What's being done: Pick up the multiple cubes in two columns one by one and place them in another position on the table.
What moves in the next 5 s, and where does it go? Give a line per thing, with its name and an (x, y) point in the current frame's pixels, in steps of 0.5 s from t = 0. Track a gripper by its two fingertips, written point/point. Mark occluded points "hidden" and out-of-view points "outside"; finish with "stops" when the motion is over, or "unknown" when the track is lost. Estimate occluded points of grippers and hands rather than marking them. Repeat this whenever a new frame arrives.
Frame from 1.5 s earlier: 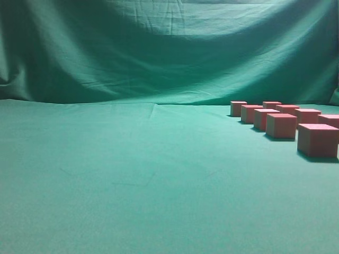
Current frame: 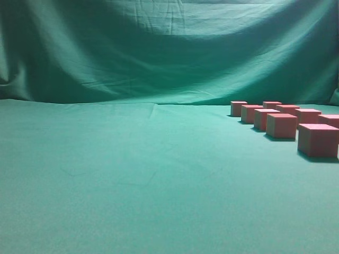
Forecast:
pink cube: (318, 140) (318, 140) (318, 140) (318, 140) (318, 140) (318, 140) (318, 140) (315, 140) (261, 59) (221, 83) (210, 114)
black gripper: outside outside outside outside (334, 72)/(338, 74) (301, 86)/(338, 88) (285, 120)/(338, 120) (294, 144)/(329, 140) (246, 65)/(271, 62) (210, 88)/(229, 85) (200, 118)/(217, 115)

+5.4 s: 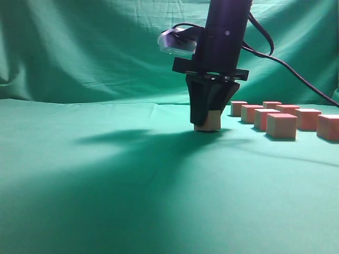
pink cube: hidden hidden hidden hidden hidden hidden hidden hidden hidden (167, 70) (171, 107)
black gripper: (198, 124)/(214, 121) (180, 111)/(214, 109) outside outside outside outside outside outside outside (157, 70)/(171, 66) (163, 108)/(173, 104)

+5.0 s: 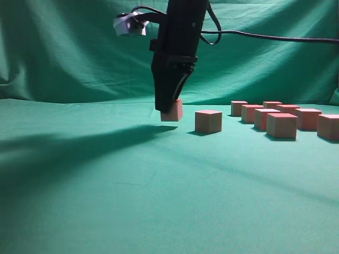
pink cube: (172, 111) (178, 112) (176, 117) stops
pink cube: (281, 126) (281, 126) (281, 126) (281, 126) (281, 126) (281, 126) (281, 126) (281, 126) (255, 122) (209, 115) (163, 108)
black gripper: (163, 111)/(173, 107) (169, 112)/(179, 108) (161, 116)/(177, 112) (158, 82)/(183, 80) (188, 16)/(222, 20) (267, 25)/(303, 28) (280, 68)/(323, 71) (258, 112)/(306, 115) (233, 120)/(275, 121) (191, 116)/(226, 116) (148, 112)/(176, 111)

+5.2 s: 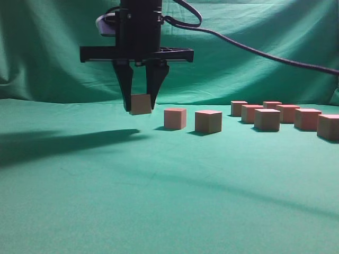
pink cube: (140, 104) (140, 112) (140, 119) stops
pink cube: (330, 128) (330, 128) (330, 128) (330, 128) (330, 128) (330, 128) (330, 128) (330, 128) (329, 127) (317, 113) (237, 47)
black gripper: (128, 111)/(152, 108) (128, 119)/(152, 116) (128, 125)/(152, 122) (124, 125)/(152, 122) (118, 124)/(152, 121) outside outside outside (320, 109)/(338, 111) (304, 111)/(329, 109) (223, 44)/(248, 40)

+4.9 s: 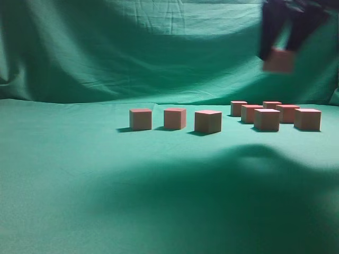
pink cube: (279, 61) (162, 54) (117, 112) (112, 118) (124, 119) (120, 123) stops
black gripper: (264, 59)/(289, 55) (149, 51)/(171, 47) (105, 114)/(118, 108) (103, 121)/(114, 115) (115, 122)/(125, 115) (111, 126)/(121, 120) (107, 107)/(119, 100) (96, 63)/(113, 55) outside (272, 47)/(320, 48) (243, 99)/(283, 102)

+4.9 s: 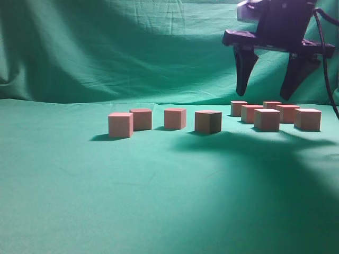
pink cube: (266, 120) (266, 120) (268, 84) (189, 76) (139, 105) (133, 127) (133, 130) stops
black gripper: (240, 95)/(285, 99) (249, 111)/(277, 111) (252, 82)/(274, 80) (170, 74)/(195, 69) (121, 103)/(145, 99) (112, 126)/(142, 121) (105, 128)/(149, 122) (111, 68)/(161, 63) outside outside (290, 87)/(332, 86)

